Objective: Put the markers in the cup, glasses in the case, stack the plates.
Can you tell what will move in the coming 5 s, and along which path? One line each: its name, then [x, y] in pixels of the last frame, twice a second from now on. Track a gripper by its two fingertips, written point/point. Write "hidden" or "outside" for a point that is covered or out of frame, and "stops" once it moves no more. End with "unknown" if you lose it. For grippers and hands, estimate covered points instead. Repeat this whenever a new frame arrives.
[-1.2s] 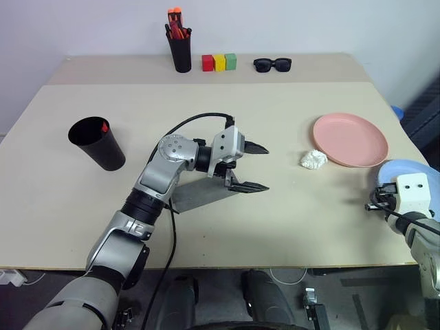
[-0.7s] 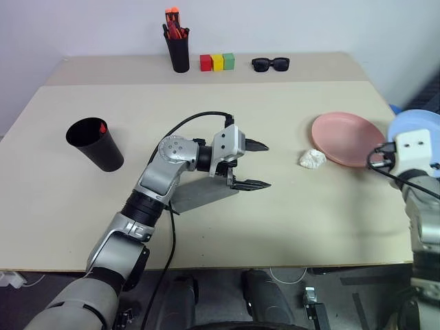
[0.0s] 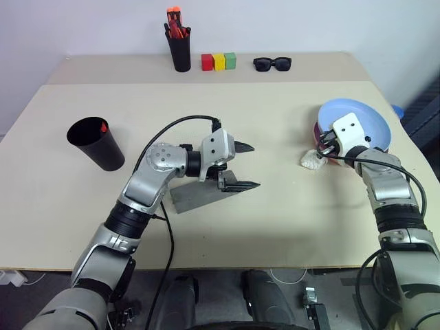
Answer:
blue plate: [354, 127] [352, 133] [352, 137] stops
crumpled white paper ball: [313, 159] [312, 160] [311, 161] [313, 159] [309, 155] [317, 137] [338, 116] [340, 125] [328, 135] stops
left gripper: [254, 149]/[261, 184] [255, 150]/[261, 185] [256, 152]/[262, 186] [255, 152]/[261, 186] [252, 152]/[259, 186] [252, 151]/[258, 185] [253, 150]/[260, 184] [249, 138]/[261, 171] [242, 113]/[262, 144] [200, 131]/[224, 154] [161, 161]/[187, 183]
right gripper: [324, 135]/[328, 131] [320, 131]/[341, 121] [303, 151]/[332, 138] [292, 170]/[320, 154] [297, 163]/[316, 151] [312, 141]/[324, 135] [333, 121]/[345, 117] [338, 124]/[357, 120] [333, 122]/[368, 113] [320, 170]/[350, 152] [332, 208]/[360, 189]

